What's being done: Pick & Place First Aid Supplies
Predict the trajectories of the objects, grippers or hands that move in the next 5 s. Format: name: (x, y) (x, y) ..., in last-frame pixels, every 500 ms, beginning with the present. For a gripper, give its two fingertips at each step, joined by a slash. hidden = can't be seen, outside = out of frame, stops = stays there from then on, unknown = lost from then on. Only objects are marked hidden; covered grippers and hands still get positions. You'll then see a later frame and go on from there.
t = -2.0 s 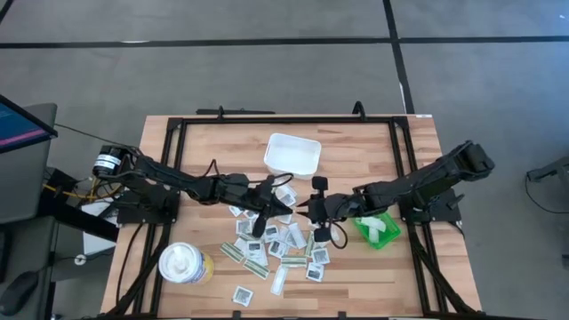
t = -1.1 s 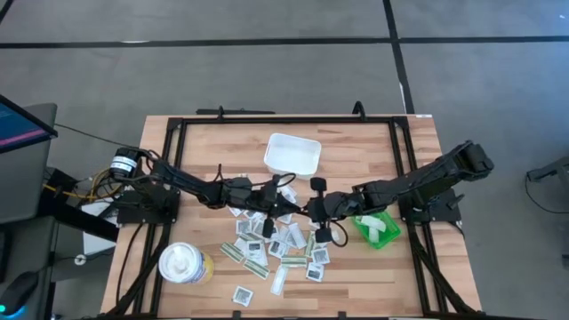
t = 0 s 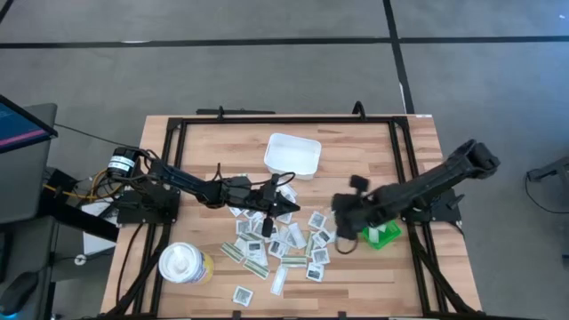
wrapped adhesive bandage: (331, 212) hidden hidden (370, 223) stops
robot's right gripper: (339, 205)/(339, 205) (373, 214)/(374, 213) (360, 208)/(362, 204) (310, 209)/(310, 204) (316, 211)/(317, 206) (313, 221)/(313, 213) (305, 225)/(305, 218) (314, 233)/(313, 227) stops

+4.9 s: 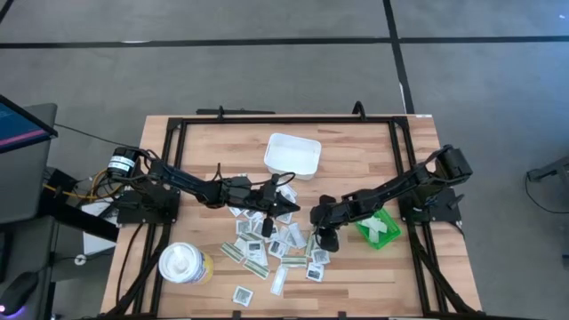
robot's right gripper: (315, 235)/(315, 228) (310, 235)/(310, 229) (311, 236)/(310, 229) (309, 234)/(309, 228) (306, 226)/(307, 219) (309, 241)/(309, 234) (313, 238)/(313, 231) (316, 234)/(316, 227) (311, 231)/(311, 227) (313, 232)/(313, 232) (312, 232)/(312, 231)

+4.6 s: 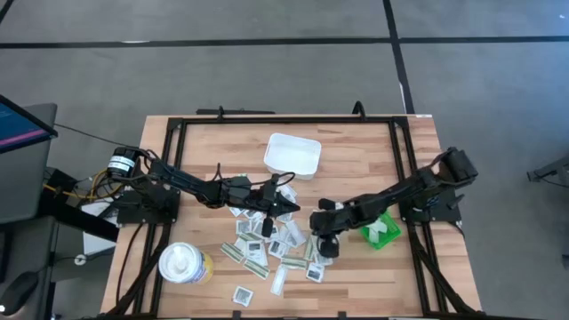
green-striped bandage packet: (309, 248) (309, 248) (309, 248) (309, 248) (307, 247) (325, 239) (349, 230) (367, 222) (365, 218) hidden hidden
robot's right gripper: (312, 234)/(312, 234) (309, 232)/(309, 231) (309, 239)/(309, 233) (309, 241)/(309, 236) (310, 238)/(310, 237) (312, 231)/(312, 231) (356, 208)/(356, 208) (377, 207)/(377, 207) (370, 208)/(373, 206) (347, 218)/(348, 214) (333, 209)/(335, 205)

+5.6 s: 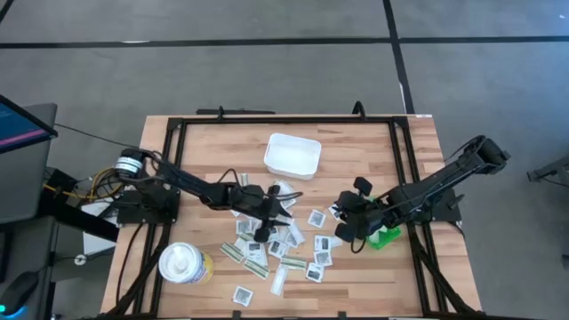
wrapped adhesive bandage: (295, 232) (295, 232) (298, 231) (300, 229) (297, 218) (297, 215) hidden hidden hidden hidden hidden
robot's left gripper: (291, 219)/(290, 226) (297, 229)/(294, 237) (296, 228)/(295, 231) (299, 226)/(299, 226) (295, 215)/(295, 215) stops
robot's right gripper: (333, 207)/(334, 204) (333, 207)/(334, 204) (333, 207)/(334, 204) (327, 207)/(328, 203) (311, 213)/(311, 209) (308, 213)/(308, 209) (310, 217)/(310, 213) (321, 227)/(322, 219) (326, 223)/(328, 213) (328, 223)/(329, 218) (328, 223)/(329, 223)

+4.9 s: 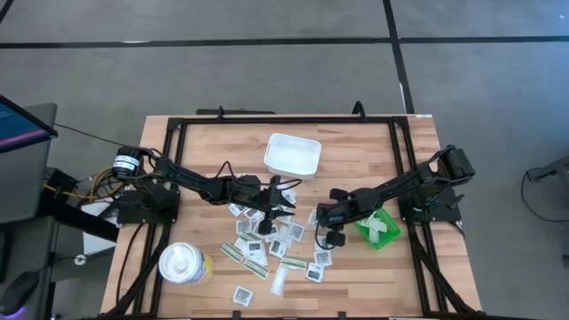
wrapped adhesive bandage: hidden (322, 231) (367, 225) hidden hidden hidden hidden (373, 225) stops
robot's left gripper: (296, 209)/(295, 214) (295, 209)/(294, 215) (295, 211)/(294, 216) (296, 209)/(294, 215) (295, 210)/(294, 215) (296, 210)/(295, 215) (296, 211)/(294, 217) (287, 191)/(288, 197) (276, 186)/(278, 192) (275, 178)/(279, 183) (277, 179)/(281, 183)
robot's right gripper: (329, 223)/(329, 221) (329, 226)/(329, 226) (377, 219)/(378, 218) (374, 220)/(378, 216) (370, 214)/(374, 211) (360, 223)/(363, 219) (321, 206)/(322, 201) (314, 208)/(315, 198) (300, 191)/(303, 181) (295, 197)/(296, 190) (295, 202)/(295, 196)

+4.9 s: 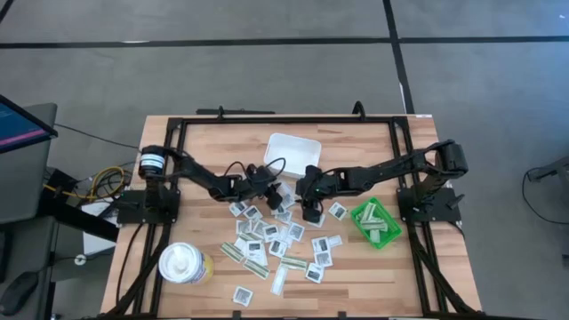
wrapped adhesive bandage: (287, 190) (285, 191) (291, 197) (294, 200) (309, 199) hidden hidden hidden hidden hidden (379, 226)
robot's left gripper: (277, 179)/(281, 184) (280, 183)/(280, 184) (287, 195)/(287, 195) (289, 199)/(289, 199) (289, 194)/(290, 196) (288, 186)/(289, 190) (286, 179)/(288, 182) (286, 179)/(288, 182) (288, 184)/(290, 187) (279, 184)/(280, 187) (265, 183)/(268, 187)
robot's right gripper: (295, 202)/(295, 195) (296, 202)/(296, 196) (294, 202)/(294, 195) (289, 208)/(289, 202) (301, 206)/(301, 205) (361, 201)/(361, 201) (371, 212)/(371, 211) (376, 221)/(377, 221) (366, 228)/(369, 224) (322, 201)/(323, 194) (317, 210)/(317, 204)

